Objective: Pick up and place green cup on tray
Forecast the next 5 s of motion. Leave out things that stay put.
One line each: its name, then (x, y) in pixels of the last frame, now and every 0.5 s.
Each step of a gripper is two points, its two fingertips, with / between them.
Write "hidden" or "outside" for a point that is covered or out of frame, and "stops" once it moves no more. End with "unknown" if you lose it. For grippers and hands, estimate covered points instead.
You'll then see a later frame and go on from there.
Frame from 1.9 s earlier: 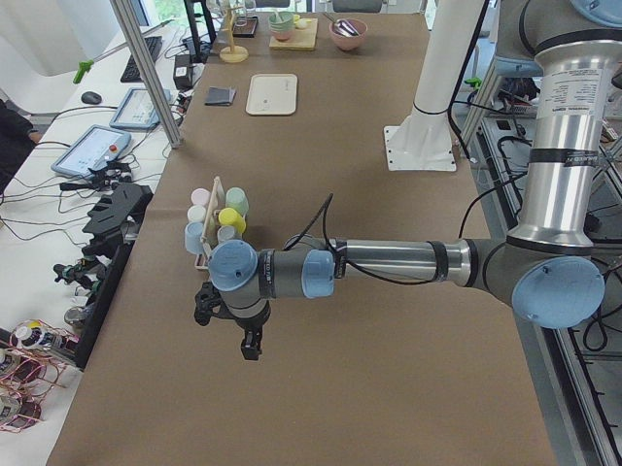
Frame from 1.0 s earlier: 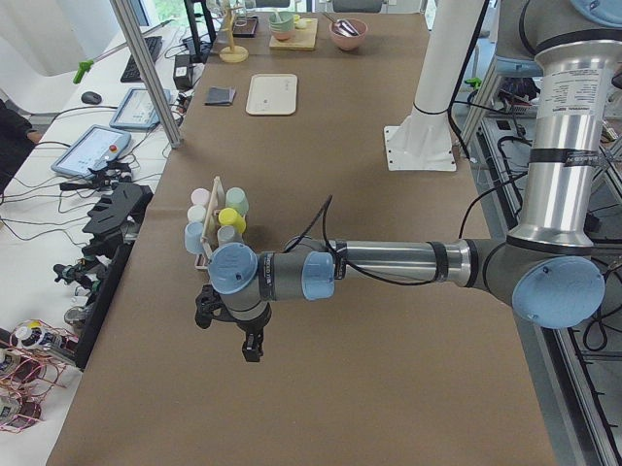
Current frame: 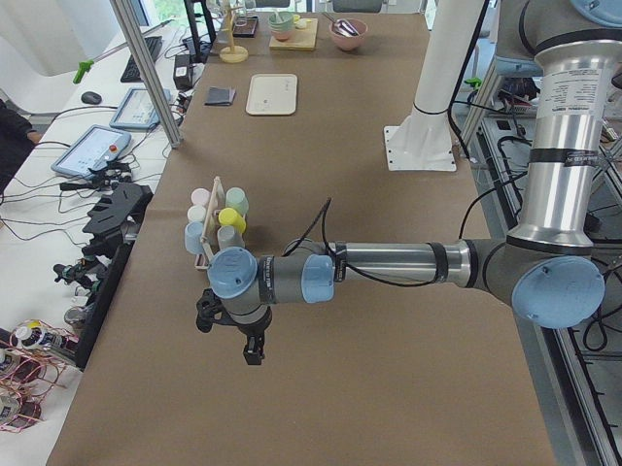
robot's left gripper: (261, 358)/(266, 321) (264, 359)/(269, 322) (262, 337)/(267, 301) (266, 253)/(267, 224) (262, 188)/(268, 167) (266, 185)/(285, 182) (264, 178)/(284, 194) (260, 177)/(274, 199) (254, 185)/(264, 205) (248, 187)/(257, 208) (239, 187)/(248, 207)
robot's right gripper: outside outside outside (298, 15)/(298, 7) (282, 44)/(281, 36) (270, 64)/(270, 58) (266, 71)/(265, 65) (269, 75)/(267, 70) (270, 79)/(269, 74) stops

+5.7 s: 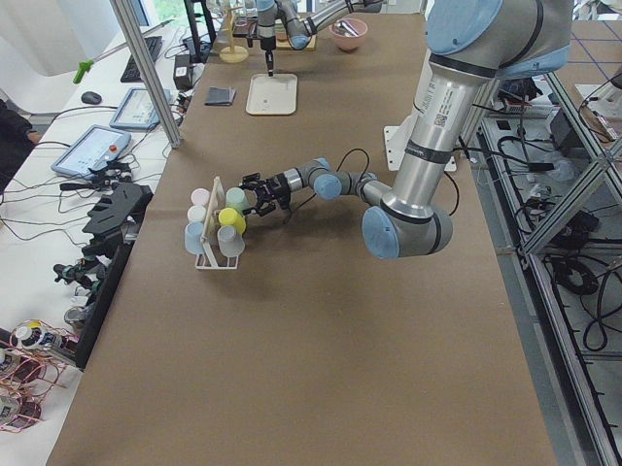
pale green cup: (237, 202) (237, 202) (237, 202) (237, 201) (236, 199) (235, 197) (234, 194) (234, 185) (234, 172) (243, 146) (252, 122)
cream rectangular tray: (272, 94) (274, 94) (276, 94) (277, 99) (278, 108) (278, 117) (292, 132) (299, 140) (300, 143) stops
robot's left gripper: (233, 192)/(242, 213) (232, 193)/(241, 213) (230, 193)/(239, 211) (229, 195)/(236, 210) (230, 198)/(236, 213) (229, 193)/(236, 208) (228, 188)/(234, 203) (230, 180)/(235, 196) (231, 165)/(235, 182) (232, 133)/(235, 153) (245, 112)/(254, 129)
robot's right gripper: (271, 78)/(271, 76) (270, 77)/(270, 77) (268, 77)/(268, 77) (266, 79)/(266, 78) (264, 88)/(264, 88) (276, 97)/(276, 97) (296, 111)/(296, 111) (300, 118)/(300, 118) (298, 119)/(298, 119) (297, 120)/(297, 120) (291, 117)/(292, 110)

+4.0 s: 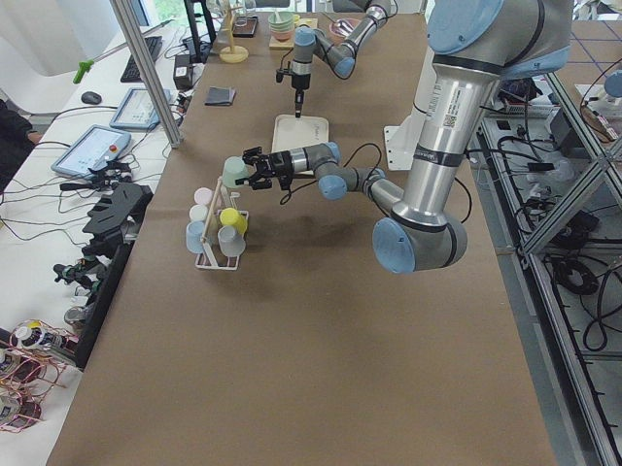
pale green cup: (234, 172) (243, 146) (252, 122) (266, 117) (277, 115) (284, 122) (290, 128) stops
robot's left gripper: (231, 165)/(235, 182) (232, 133)/(235, 153) (245, 112)/(254, 129) (258, 112)/(273, 119) (270, 114)/(286, 113) (280, 114)/(296, 110) (288, 130)/(303, 125) (287, 131)/(301, 126) (281, 133)/(295, 127) (278, 133)/(292, 127) (283, 135)/(297, 129)
robot's right gripper: (298, 119)/(298, 119) (297, 120)/(297, 120) (291, 117)/(292, 110) (277, 91)/(276, 81) (277, 48)/(275, 38) (299, 16)/(297, 8) (312, 9)/(311, 1) stops

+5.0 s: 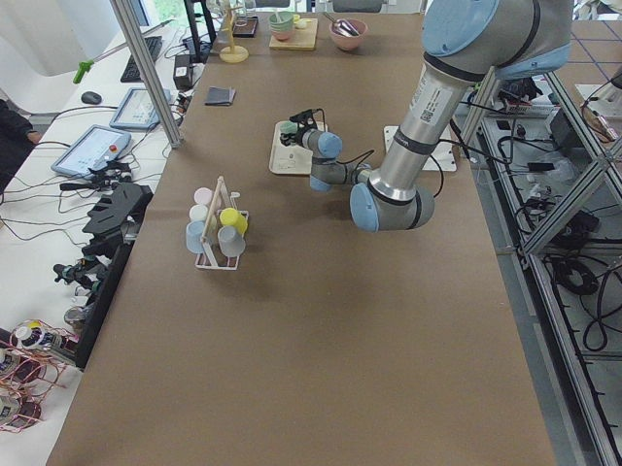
robot's left gripper: (283, 135)/(296, 129) (286, 136)/(300, 130) (287, 135)/(300, 130) (286, 135)/(301, 129) (285, 135)/(304, 128) (285, 128)/(303, 120) (271, 110)/(289, 103) (236, 101)/(253, 97) (203, 140)/(221, 134) (177, 191)/(194, 174) (185, 235)/(192, 208)

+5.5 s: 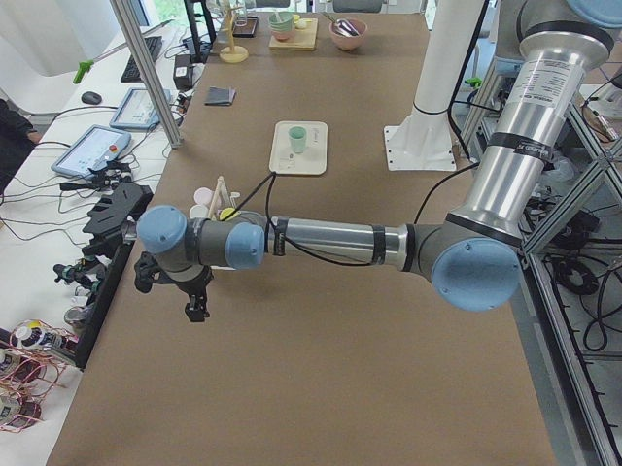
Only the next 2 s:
robot's left gripper: (205, 313)/(209, 279) (258, 354)/(262, 316) (267, 338)/(272, 303) (276, 342)/(279, 309) (285, 349)/(286, 315)

